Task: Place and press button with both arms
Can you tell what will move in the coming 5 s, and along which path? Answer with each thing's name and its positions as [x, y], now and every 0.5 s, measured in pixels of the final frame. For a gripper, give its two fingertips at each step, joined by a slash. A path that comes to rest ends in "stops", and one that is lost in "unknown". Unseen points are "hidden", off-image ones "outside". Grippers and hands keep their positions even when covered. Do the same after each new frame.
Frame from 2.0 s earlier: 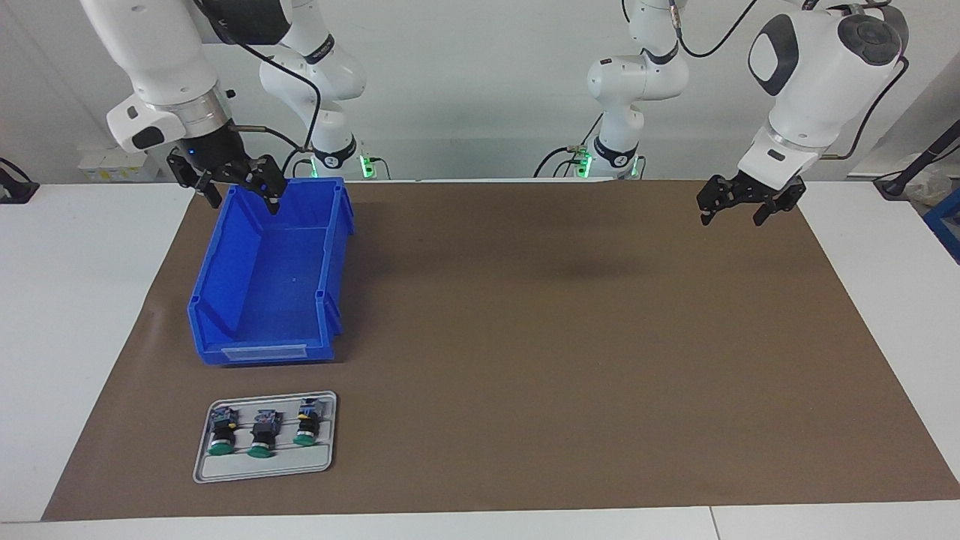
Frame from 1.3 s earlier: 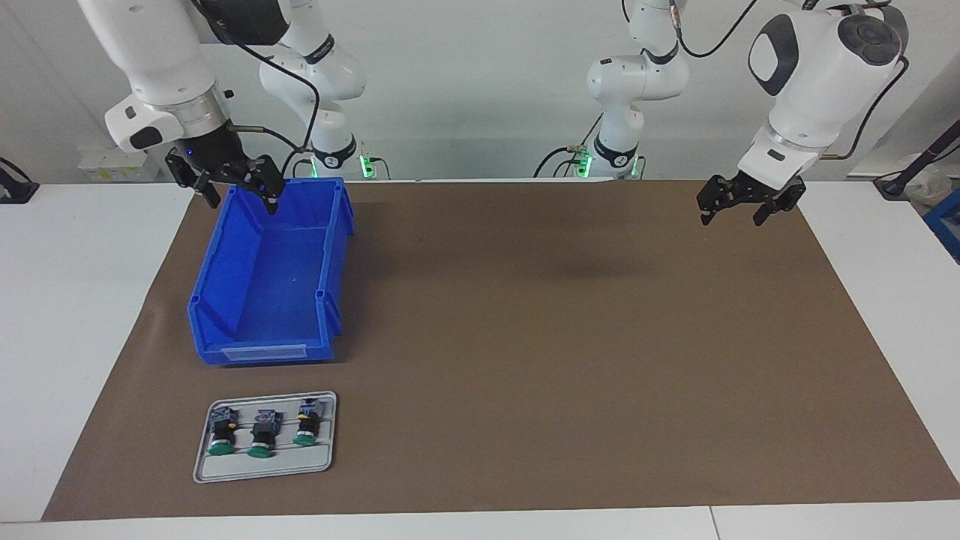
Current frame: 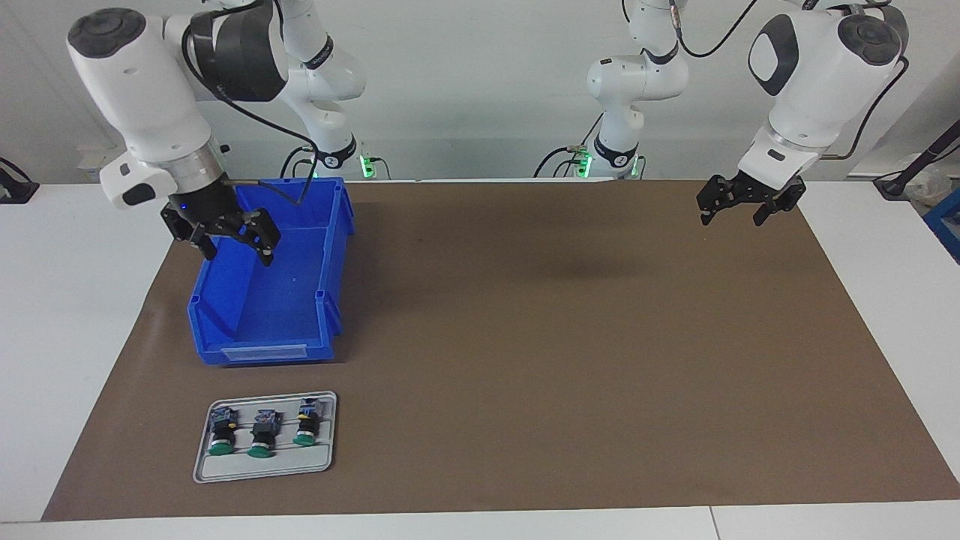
green push button: [264, 434] [264, 434] [264, 434] [264, 434] [264, 434] [264, 434] [262, 434] [281, 420] [326, 390] [406, 361] [484, 328]
robot's right gripper: [217, 283]/[269, 288] [225, 364]/[275, 367] [235, 415]/[283, 416] [234, 433]/[278, 433] [227, 442]/[269, 442] [240, 443]/[278, 443] [250, 444]/[275, 444] [244, 441]/[261, 442] [292, 397]/[307, 404] [390, 364]/[399, 377] [476, 325]/[480, 338]

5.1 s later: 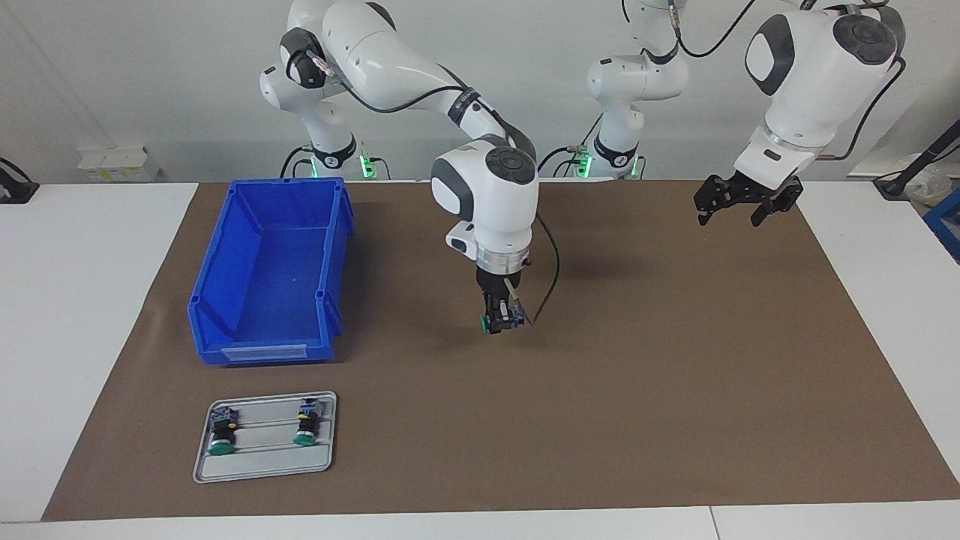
green push button: [502, 320] [520, 308] stops
robot's left gripper: [702, 222]/[751, 222] [701, 226]/[752, 234] [684, 220]/[732, 243] [669, 214]/[703, 247] [675, 211]/[697, 249] [641, 218]/[660, 253] [569, 236]/[584, 269] [523, 260]/[536, 292] [511, 280]/[522, 313] [498, 278]/[507, 311] [499, 283]/[508, 312]
robot's right gripper: [489, 319]/[493, 331] [516, 302]/[517, 313] [508, 302]/[510, 313] [509, 296]/[510, 315] [498, 282]/[504, 315] [439, 268]/[454, 301] [338, 245]/[361, 275] [253, 226]/[289, 248] [218, 208]/[268, 218] [212, 205]/[266, 211] [221, 207]/[275, 211]

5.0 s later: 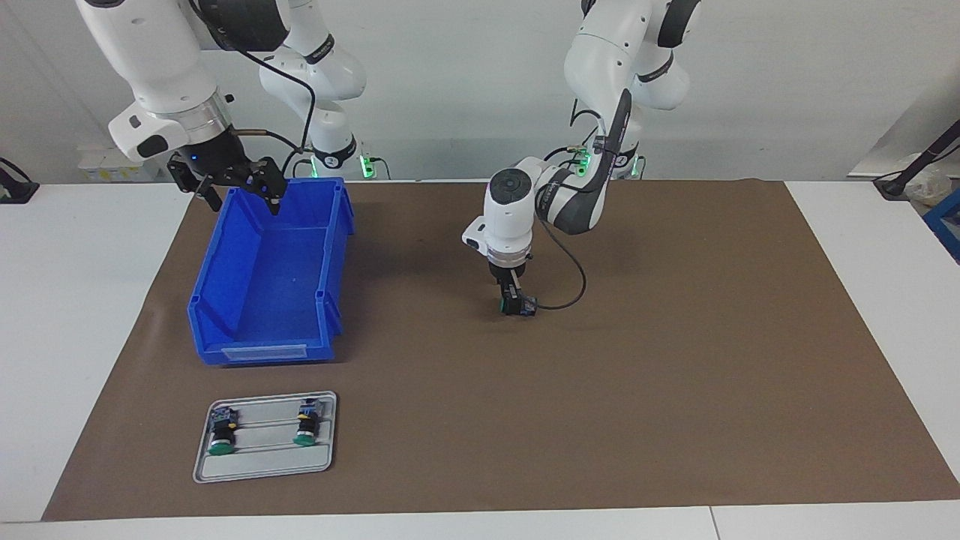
robot's left gripper: [499, 283]/[508, 312] [500, 288]/[506, 311] [503, 293]/[509, 315] [506, 295]/[510, 316] [507, 295]/[508, 316] [510, 300]/[510, 313] [509, 303]/[510, 314] [507, 310]/[508, 315] [507, 312]/[508, 315] [514, 317]/[515, 320] [516, 324]/[517, 327]

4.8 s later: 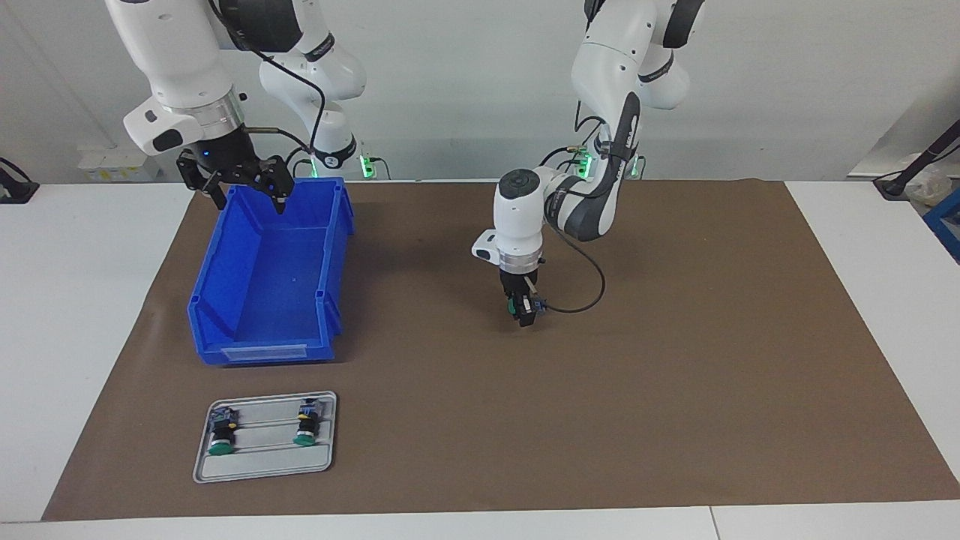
green push button: [526, 307] [528, 314] [530, 321] [533, 324] [535, 322] [541, 321] stops
robot's left gripper: [515, 320]/[516, 322] [518, 331]/[519, 333] [519, 341]/[521, 343] [519, 342]/[521, 344] [522, 343]/[524, 345] [531, 343]/[534, 344] [533, 340]/[535, 342] [530, 337]/[538, 342] [529, 335]/[542, 342] [532, 332]/[545, 339] [536, 331]/[544, 336]

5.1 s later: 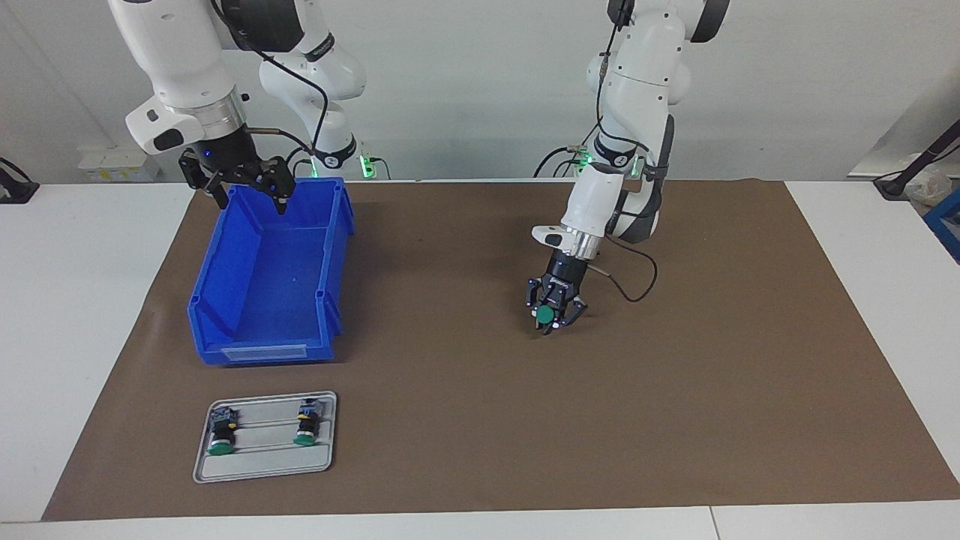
green push button: [546, 315] [554, 321] [573, 322] [582, 317] [600, 317] [601, 313] [587, 306] [574, 301] [563, 291] [558, 286] [558, 281]
robot's left gripper: [537, 333]/[545, 337] [545, 335]/[550, 339] [563, 336]/[567, 340] [562, 319]/[565, 325] [586, 326]/[591, 333] [587, 320]/[593, 327] [573, 314]/[580, 322] [557, 310]/[564, 318] [543, 298]/[551, 308] [540, 292]/[547, 301] [538, 283]/[548, 297]

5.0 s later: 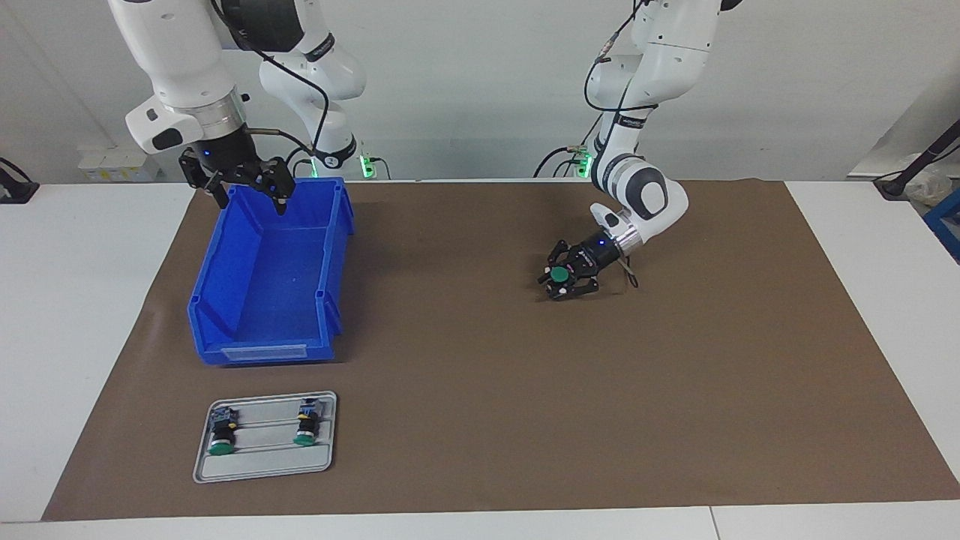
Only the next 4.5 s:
robot's left gripper: [538, 282]/[549, 297] [539, 276]/[557, 300] [539, 271]/[561, 301] [549, 272]/[573, 301] [559, 277]/[587, 304] [538, 271]/[563, 297] [531, 263]/[557, 289] [526, 262]/[558, 291] [565, 286]/[603, 316] [663, 295]/[682, 323]

